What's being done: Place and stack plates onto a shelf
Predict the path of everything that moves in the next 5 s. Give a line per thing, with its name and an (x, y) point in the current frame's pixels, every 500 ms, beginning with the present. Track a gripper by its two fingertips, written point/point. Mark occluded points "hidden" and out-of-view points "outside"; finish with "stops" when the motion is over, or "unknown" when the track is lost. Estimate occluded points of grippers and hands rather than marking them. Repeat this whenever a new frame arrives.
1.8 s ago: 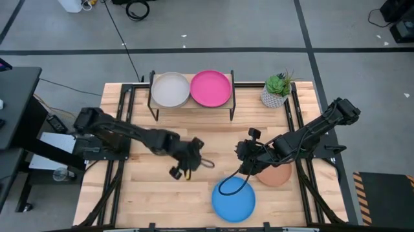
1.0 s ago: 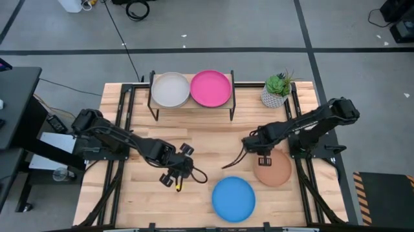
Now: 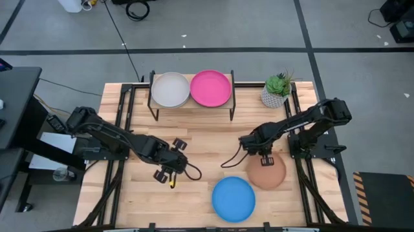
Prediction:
orange plate: (267, 170) (250, 160) (240, 159) (235, 162) (234, 163) (233, 162) (217, 146) (181, 97) (174, 86) (173, 87) (171, 89)
robot's left gripper: (181, 161)/(178, 166) (191, 157)/(187, 162) (207, 158)/(203, 163) (223, 158)/(217, 160) (223, 160)/(220, 160) (220, 160)/(218, 160) (207, 150)/(206, 151) (170, 103)/(170, 106) (167, 91)/(167, 94) (167, 92)/(167, 95) (166, 92)/(166, 100)
robot's right gripper: (263, 152)/(263, 151) (253, 142)/(253, 142) (244, 142)/(244, 141) (241, 146)/(241, 146) (239, 147)/(239, 146) (236, 147)/(236, 144) (242, 127)/(243, 120) (246, 114)/(248, 106) (240, 123)/(242, 115) stops

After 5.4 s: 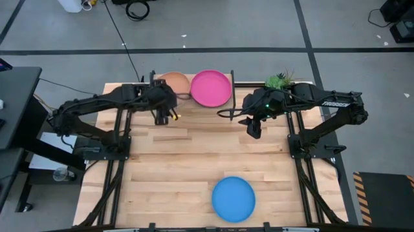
blue plate: (234, 199) (234, 199) (234, 199) (234, 199) (234, 199) (234, 199) (234, 199) (230, 191) (225, 157) (220, 122) (214, 87)
robot's left gripper: (170, 96)/(170, 106) (178, 81)/(181, 90) (179, 86)/(181, 94) (188, 109)/(187, 118) (202, 165)/(196, 172) (211, 189)/(204, 193) (216, 197)/(209, 200) (211, 198)/(210, 198) (201, 167)/(201, 167) (203, 110)/(203, 110) (204, 105)/(204, 105)
robot's right gripper: (239, 123)/(241, 115) (238, 123)/(240, 115) (238, 123)/(239, 115) (237, 122)/(238, 114) (235, 126)/(237, 118) (235, 126)/(237, 118) (234, 126)/(236, 118) (233, 126)/(236, 118) (237, 126)/(239, 119) (246, 108)/(250, 100) (243, 108)/(247, 100)

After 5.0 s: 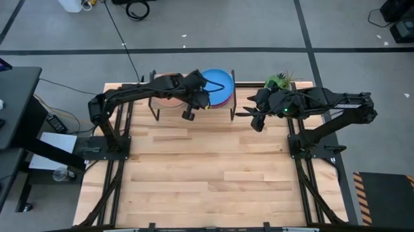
robot's left gripper: (204, 105)/(204, 105) (210, 95)/(208, 102) (200, 125)/(198, 130) (182, 139)/(181, 143) (174, 144)/(174, 149) (163, 146)/(163, 148) (156, 156)/(156, 158) stops
robot's right gripper: (243, 108)/(247, 100) (243, 108)/(246, 100) (245, 116)/(247, 110) (252, 120)/(253, 114) (254, 125)/(256, 119) (260, 122)/(261, 117) stops

